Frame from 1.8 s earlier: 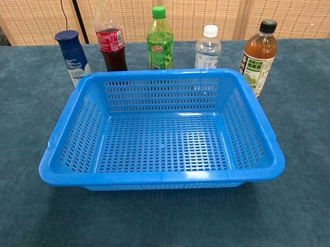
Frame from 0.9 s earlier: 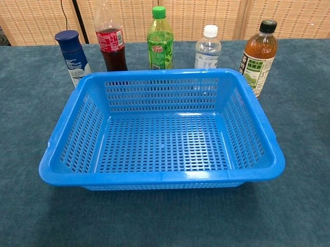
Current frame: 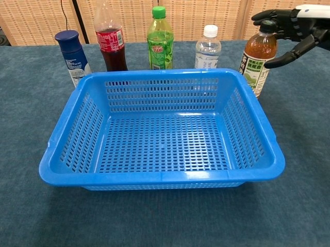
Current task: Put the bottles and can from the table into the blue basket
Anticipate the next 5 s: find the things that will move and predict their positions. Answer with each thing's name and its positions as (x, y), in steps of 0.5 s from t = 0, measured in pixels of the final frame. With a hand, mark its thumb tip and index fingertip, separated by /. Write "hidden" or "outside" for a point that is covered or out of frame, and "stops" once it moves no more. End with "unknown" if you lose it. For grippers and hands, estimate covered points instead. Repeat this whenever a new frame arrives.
amber tea bottle with black cap: (257, 61) (256, 59) (258, 45) (259, 18) (246, 47) (227, 100) (201, 131) (188, 135) stops
clear water bottle: (207, 61) (207, 61) (207, 61) (207, 61) (207, 61) (207, 61) (207, 61) (207, 61) (207, 61) (205, 57) (216, 30)
right robot hand: (265, 65)/(252, 18) (250, 63)/(249, 29) (246, 46)/(252, 21) (253, 23)/(259, 0) (226, 85)/(217, 54) (241, 68)/(229, 23) (268, 25)/(261, 1) (228, 48)/(227, 14) (204, 61)/(206, 23) (196, 58)/(204, 33) (210, 24)/(210, 12)

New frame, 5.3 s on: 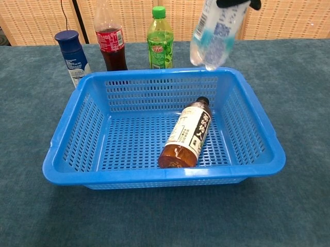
amber tea bottle with black cap: (187, 134) (187, 134) (172, 136) (158, 136) stops
clear water bottle: (222, 14) (231, 96) (219, 142) (204, 141) stops
green tea bottle with green cap: (161, 50) (161, 50) (161, 50) (161, 50) (161, 50) (161, 50) (163, 40) (168, 18) (195, 7) (225, 27) (224, 56)
right robot hand: (218, 3)/(214, 0) (224, 103)/(212, 64) (225, 84)/(205, 28) (214, 33)/(223, 5) (177, 48)/(180, 12) (145, 47)/(157, 15) (141, 31)/(152, 11) (142, 16)/(153, 3) outside outside (209, 31)/(211, 12)

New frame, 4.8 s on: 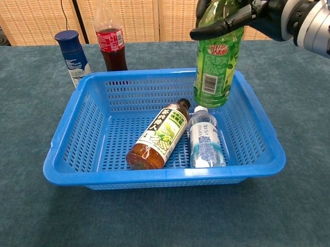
amber tea bottle with black cap: (159, 136) (155, 135) (145, 136) stops
clear water bottle: (206, 141) (203, 142) (201, 143) stops
green tea bottle with green cap: (220, 45) (231, 71) (221, 76) stops
blue and white can: (77, 66) (77, 66) (77, 66) (77, 66) (77, 66) (75, 63) (65, 46) (80, 28) (120, 54) (109, 75) (103, 89)
left robot hand: outside outside outside (44, 77)/(48, 25) (67, 76)/(63, 31) (81, 69)/(85, 45) (70, 45)/(75, 36) (77, 17)/(92, 11) (118, 51)/(127, 37) (67, 24)/(67, 14) (41, 14)/(37, 0)
right robot hand: (191, 34)/(198, 18) (237, 25)/(230, 2) outside outside outside outside outside outside outside outside outside

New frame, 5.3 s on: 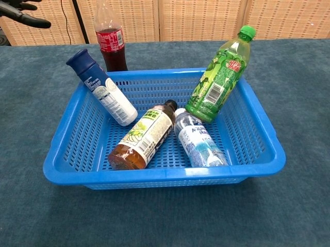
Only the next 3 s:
cola bottle with red label: (111, 44) (111, 44) (116, 41) (118, 4) (144, 5) (143, 33) (140, 57)
left robot hand: (49, 25)/(45, 0) (104, 41)/(102, 7) (125, 40)/(129, 24) (125, 0)/(128, 0) outside (151, 29)/(166, 7) (136, 64)/(156, 0)

